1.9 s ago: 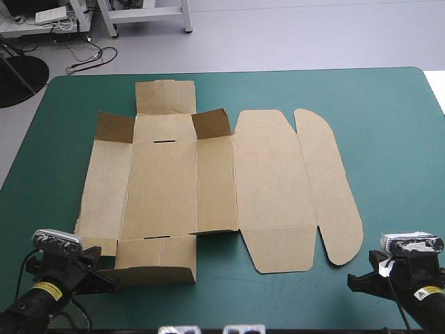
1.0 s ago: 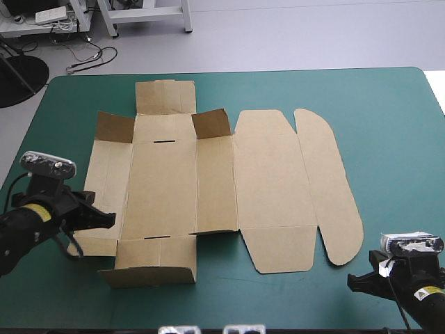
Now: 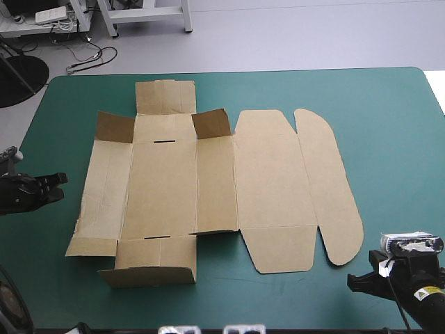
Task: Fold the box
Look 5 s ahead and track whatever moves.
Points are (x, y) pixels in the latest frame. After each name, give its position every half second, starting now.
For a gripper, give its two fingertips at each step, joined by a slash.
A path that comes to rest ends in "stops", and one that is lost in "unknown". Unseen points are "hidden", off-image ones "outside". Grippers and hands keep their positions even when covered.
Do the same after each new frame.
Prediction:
brown cardboard box: (214, 186) (214, 186) (214, 186) (214, 186) (216, 185) (222, 179) (230, 198) (253, 209) (262, 218) (265, 226) (266, 228)
left gripper: (65, 177)/(62, 194) (70, 184)/(70, 201) (83, 192)/(79, 200) (107, 199)/(102, 202) (125, 197)/(123, 200) (127, 175)/(125, 177) (142, 161)/(140, 164) (176, 146)/(175, 145) (203, 138)/(203, 135) (221, 142)/(221, 138) (229, 148)/(229, 145)

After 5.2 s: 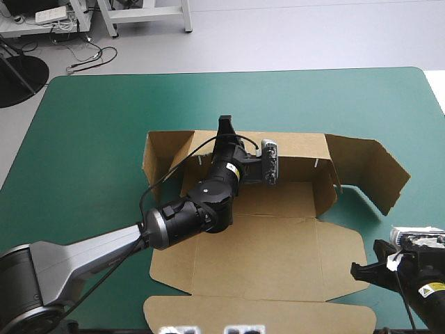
brown cardboard box: (266, 228) (266, 228) (266, 228) (266, 228) (261, 228) (256, 228) (252, 228) stops
right gripper: (375, 244)/(378, 241) (392, 192)/(395, 188) (378, 155)/(380, 151) (364, 119)/(366, 116) (352, 141)/(353, 138) (339, 163)/(340, 161) (327, 185)/(328, 182) (324, 185)/(325, 182) (320, 182)/(321, 179) (316, 178)/(316, 174) (318, 174)/(319, 170)

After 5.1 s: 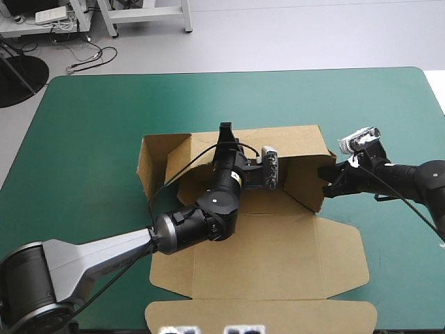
brown cardboard box: (252, 226) (256, 227) (257, 227) (259, 227) (261, 228) (253, 227) (245, 226) (242, 220) (242, 211) stops
left gripper: (229, 154)/(229, 148) (234, 164)/(235, 139) (236, 172)/(238, 146) (239, 179)/(241, 153) (241, 186)/(244, 160) (168, 157)/(170, 142) (94, 127)/(97, 125) (63, 124)/(65, 127) (61, 139)/(63, 142) (63, 147)/(65, 149) (69, 150)/(71, 152)
right gripper: (318, 173)/(319, 170) (319, 173)/(320, 169) (320, 172)/(321, 169) (321, 172)/(322, 168) (323, 171)/(323, 168) (312, 167)/(314, 164) (302, 163)/(304, 160) (295, 146)/(299, 143) (290, 120)/(298, 119) (288, 116)/(300, 115) (287, 126)/(305, 124)

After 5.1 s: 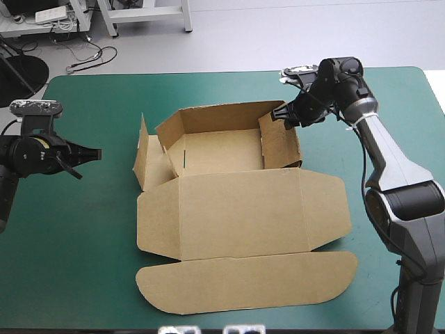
brown cardboard box: (242, 207) (241, 207) (241, 207) (250, 170) (240, 152) (241, 152) (240, 161) (236, 170) (233, 174) (224, 173) (203, 185)
left gripper: (70, 150)/(72, 153) (72, 150)/(74, 152) (74, 149)/(76, 152) (63, 142)/(62, 146) (96, 116)/(96, 119) (118, 105)/(118, 109) (127, 100)/(127, 104) (138, 107)/(138, 111) (151, 117)/(151, 122) (150, 124)/(150, 129) (133, 138)/(130, 145)
right gripper: (287, 128)/(306, 126) (283, 130)/(300, 127) (278, 131)/(294, 129) (307, 94)/(317, 94) (318, 74)/(327, 74) (316, 74)/(324, 74) (304, 83)/(312, 83) (291, 91)/(300, 91) (283, 94)/(291, 94) (275, 96)/(283, 96) (256, 110)/(265, 110)

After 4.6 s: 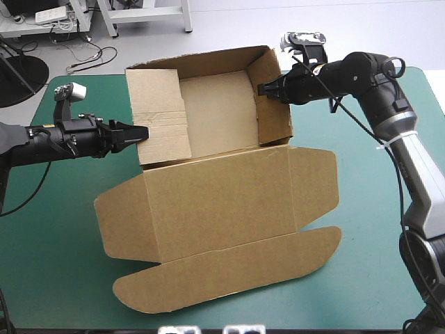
brown cardboard box: (218, 176) (199, 188) (205, 206) (222, 230) (220, 236) (219, 235) (218, 235) (218, 235) (218, 235) (218, 235) (223, 235)
left gripper: (147, 130)/(147, 136) (130, 141)/(125, 148) (135, 158)/(124, 161) (163, 179)/(155, 180) (170, 181)/(162, 182) (178, 183)/(156, 181) (177, 171)/(146, 170) (149, 132)/(120, 132) (118, 134)/(93, 134) (106, 204)/(85, 203) (101, 239)/(91, 237)
right gripper: (269, 97)/(277, 97) (254, 114)/(262, 114) (263, 130)/(272, 130) (280, 164)/(287, 164) (280, 176)/(288, 175) (279, 169)/(298, 165) (280, 158)/(305, 152) (291, 141)/(316, 138) (297, 142)/(322, 142) (285, 166)/(306, 166) (285, 175)/(296, 173)

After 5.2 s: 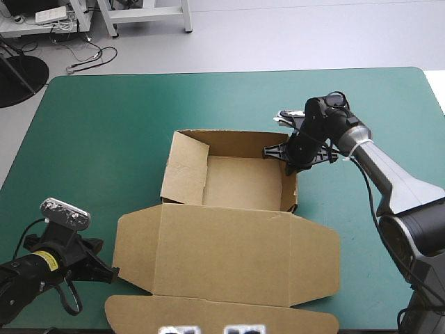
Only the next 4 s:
brown cardboard box: (226, 235) (318, 208) (367, 204) (368, 205) (367, 202) stops
left gripper: (102, 243)/(95, 241) (97, 241)/(93, 239) (99, 231)/(94, 229) (98, 230)/(94, 228) (95, 229)/(90, 226) (95, 228)/(90, 225) (99, 242)/(95, 239) (101, 256)/(96, 253) (100, 259)/(96, 257)
right gripper: (288, 175)/(294, 173) (388, 145)/(395, 145) (443, 159)/(443, 161) (444, 167)/(444, 170) (444, 152)/(444, 157) (442, 122)/(444, 126) (402, 179)/(412, 179) (377, 245)/(382, 242) (373, 266)/(376, 263)

